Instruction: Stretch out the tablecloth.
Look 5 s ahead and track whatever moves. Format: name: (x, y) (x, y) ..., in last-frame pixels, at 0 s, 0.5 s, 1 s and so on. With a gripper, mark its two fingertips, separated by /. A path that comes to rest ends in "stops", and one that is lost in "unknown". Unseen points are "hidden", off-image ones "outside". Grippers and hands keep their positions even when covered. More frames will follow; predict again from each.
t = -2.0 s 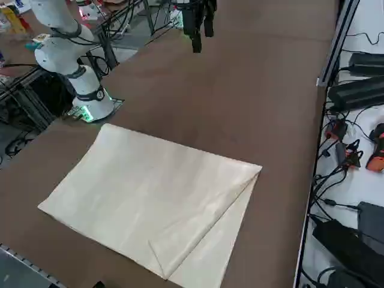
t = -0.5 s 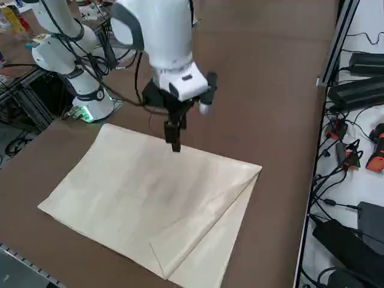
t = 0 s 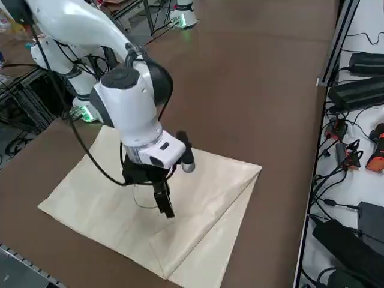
gripper: (170, 217)/(166, 193) (177, 229)/(166, 208) (176, 231)/(160, 214) (156, 243)/(141, 225) (161, 245)/(145, 229) (163, 247)/(148, 231) (160, 244)/(155, 239) (160, 241)/(160, 241) (175, 224)/(174, 224) (196, 192)/(195, 192) (212, 161)/(212, 160)

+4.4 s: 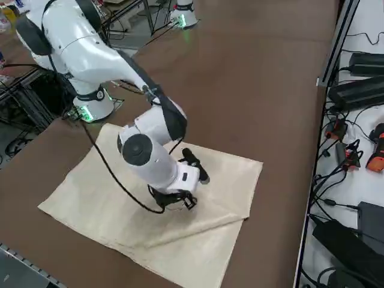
cream tablecloth: (159, 200) (161, 198) (162, 195) (164, 192) (166, 190) (168, 187) (169, 185) (170, 182) (172, 180) (173, 177) (174, 175)
gripper: (191, 200)/(191, 200) (208, 169)/(207, 168) (225, 138)/(225, 138) (236, 122)/(236, 122) (246, 121)/(247, 121) (259, 113)/(259, 113) (267, 103)/(267, 102) (271, 102)/(272, 102) (276, 97)/(276, 97) (277, 94)/(277, 93) (278, 90)/(278, 89)

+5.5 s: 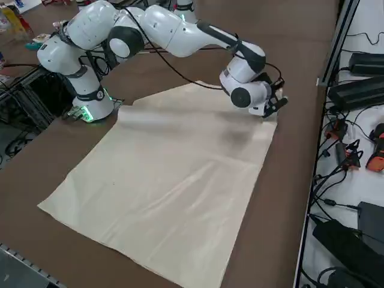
gripper: (276, 90)/(281, 86) (274, 89)/(285, 81) (272, 91)/(286, 76) (258, 100)/(270, 84) (235, 109)/(245, 94) (219, 101)/(225, 88) (209, 89)/(208, 78) (200, 87)/(193, 80) (184, 89)/(176, 84) (175, 89)/(166, 85) (178, 92)/(168, 88)

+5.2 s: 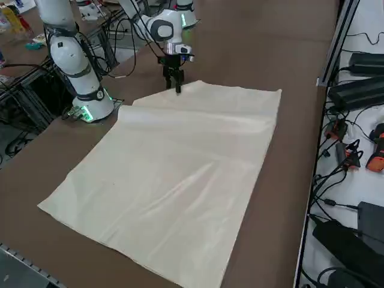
cream tablecloth: (175, 174) (175, 174) (175, 174) (175, 175) (175, 176) (174, 179) (174, 181) stops
gripper: (179, 93)/(169, 89) (179, 94)/(171, 91) (177, 94)/(176, 94) (181, 96)/(181, 96) (188, 101)/(188, 101) (190, 113)/(190, 113) (192, 126)/(192, 125) (194, 133)/(194, 128) (195, 133)/(194, 126) (191, 133)/(196, 126) (192, 137)/(199, 130)

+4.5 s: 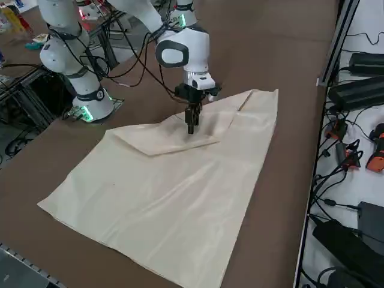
gripper: (191, 133)/(196, 126) (192, 137)/(199, 130) (191, 139)/(199, 132) (190, 142)/(198, 135) (192, 142)/(197, 138) (193, 142)/(195, 140) (193, 143)/(194, 142) (193, 143)/(193, 143) (194, 141)/(194, 140) (197, 137)/(202, 133) (201, 139)/(209, 133)

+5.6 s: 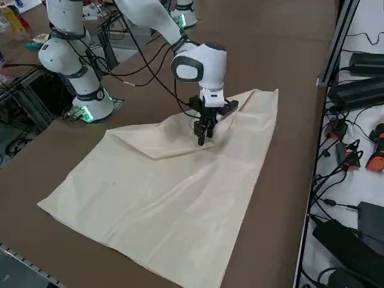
gripper: (201, 144)/(209, 138) (199, 147)/(207, 141) (198, 149)/(206, 143) (197, 150)/(206, 144) (199, 150)/(204, 146) (201, 149)/(201, 149) (201, 144)/(201, 144) (204, 128)/(204, 128) (203, 112)/(203, 112) (197, 97)/(197, 97) (193, 87)/(193, 87)

